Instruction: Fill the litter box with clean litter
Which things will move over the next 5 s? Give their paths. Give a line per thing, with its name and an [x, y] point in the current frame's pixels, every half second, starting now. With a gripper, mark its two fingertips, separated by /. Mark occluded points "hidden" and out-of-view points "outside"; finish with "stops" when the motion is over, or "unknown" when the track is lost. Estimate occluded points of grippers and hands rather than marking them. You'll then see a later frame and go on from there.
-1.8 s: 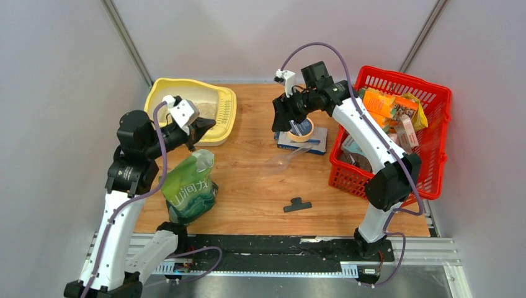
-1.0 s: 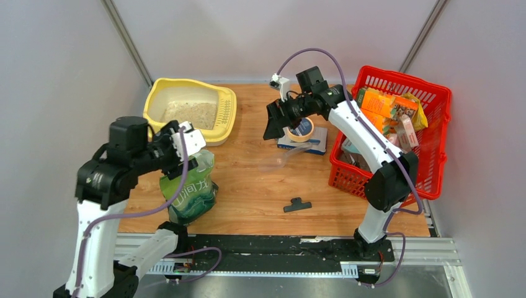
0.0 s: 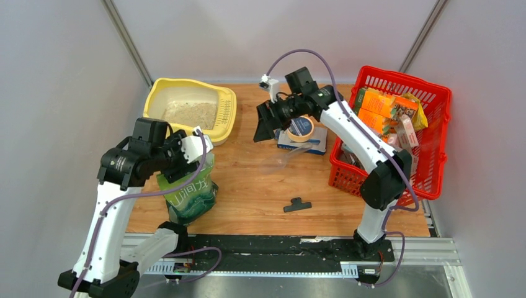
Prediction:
green litter bag: [189, 188] [191, 188] [205, 187] [220, 173] [226, 166] stops
robot's left gripper: [179, 153]/[186, 169] [188, 169]/[188, 169] [199, 175]/[199, 175] [214, 151]/[214, 151] [223, 136]/[225, 140] [205, 119]/[212, 128] [186, 109]/[199, 117] [206, 115]/[215, 120] [220, 126]/[227, 129] [229, 130]/[234, 134] [241, 139]/[245, 142]
robot's right gripper: [254, 141]/[266, 131] [216, 161]/[227, 148] [249, 135]/[262, 124] [256, 150]/[266, 135] [265, 171]/[271, 153] [251, 123]/[264, 107] [267, 171]/[273, 154] [252, 159]/[256, 143] [246, 163]/[248, 149] [246, 156]/[247, 151] [246, 153]/[246, 150]

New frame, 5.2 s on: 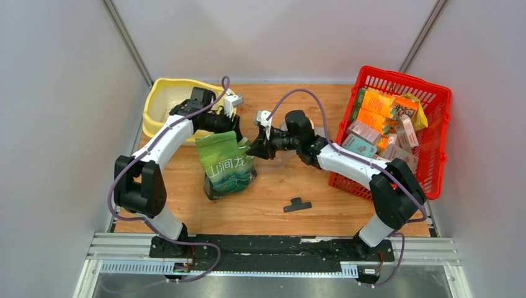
robot's left gripper: [242, 141]/[246, 144] [245, 140]/[248, 144] [247, 143]/[250, 145] [245, 141]/[248, 143] [244, 141]/[246, 142] [244, 139]/[247, 139] [220, 122]/[225, 124] [191, 146]/[200, 159] [202, 165]/[210, 178] [215, 156]/[219, 160] [218, 157]/[219, 157]
robot's right gripper: [246, 153]/[246, 150] [251, 150]/[252, 144] [246, 150]/[248, 139] [244, 149]/[244, 142] [242, 148]/[241, 142] [240, 148]/[238, 145] [237, 151]/[237, 151] [245, 155]/[245, 155] stops

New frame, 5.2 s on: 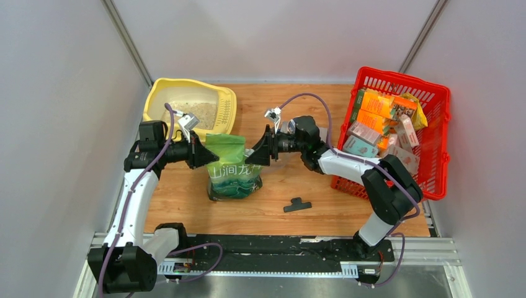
robot's left gripper: [219, 157]/[219, 157] [219, 158]/[219, 158] [219, 159]/[219, 159] [217, 158]/[217, 158] [216, 157]/[216, 157] [216, 157]/[216, 157] [216, 156]/[216, 156] [215, 156]/[215, 156] [217, 162]/[217, 162] [220, 172]/[220, 172] [201, 154]/[209, 159]
robot's right gripper: [245, 160]/[247, 153] [251, 161]/[254, 145] [245, 167]/[247, 149] [242, 164]/[243, 153] [240, 161]/[242, 153] [239, 161]/[241, 155] [237, 160]/[238, 157] [238, 156]/[238, 156] [241, 158]/[241, 158] [244, 164]/[244, 164] [246, 162]/[246, 162]

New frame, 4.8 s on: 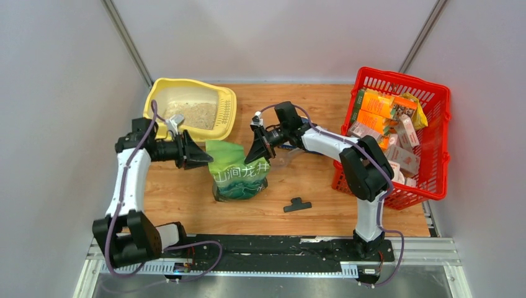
robot's left gripper: [210, 162]/[212, 159] [221, 155]/[225, 172] [235, 159]/[235, 174] [231, 169]/[231, 177] [229, 175]/[229, 175] [229, 173]/[229, 173] [228, 171]/[228, 171] [227, 170]/[227, 170] [226, 171]/[226, 171] [230, 169]/[231, 175] [241, 165]/[241, 165]
robot's right gripper: [246, 162]/[246, 162] [246, 162]/[246, 162] [249, 165]/[249, 165] [249, 164]/[249, 165] [253, 141]/[256, 147] [268, 160]/[267, 140] [245, 176]/[240, 157] [242, 175]/[238, 160] [246, 172]/[244, 161] [252, 167]/[251, 164] [253, 164]/[253, 163]

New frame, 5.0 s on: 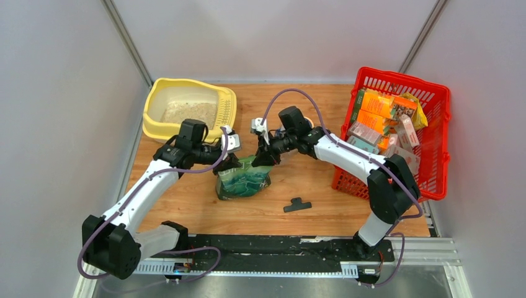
robot's left gripper: [241, 165]/[241, 165] [243, 167]/[243, 167] [243, 166]/[243, 166] [242, 166]/[242, 166] [242, 166]/[242, 166] [240, 164]/[240, 164] [243, 157]/[245, 164] [249, 161]/[249, 161] [249, 162]/[249, 162] [250, 157]/[251, 162] [259, 157]/[259, 157]
robot's right gripper: [253, 164]/[253, 163] [260, 158]/[260, 144] [254, 171]/[250, 155] [246, 170]/[244, 159] [248, 165]/[248, 156] [251, 159]/[251, 158] [252, 156]/[252, 156] [260, 154]/[260, 148] [268, 162]/[266, 153] [266, 156]/[266, 156] [266, 156]/[266, 156]

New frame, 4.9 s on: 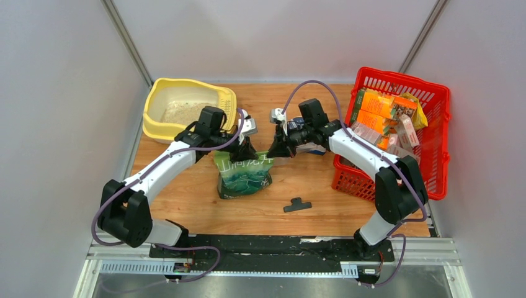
black bag clip: [298, 206] [298, 206] [298, 206] [298, 206] [297, 206] [297, 209] [294, 195] [284, 171] [274, 161] stops
robot's right gripper: [266, 156]/[266, 156] [281, 152]/[284, 139] [296, 193]/[294, 183] [305, 206]/[304, 197] [300, 205]/[299, 197] [300, 207]/[299, 202] [300, 196]/[300, 196] [294, 173]/[294, 173] [281, 160]/[281, 160] stops

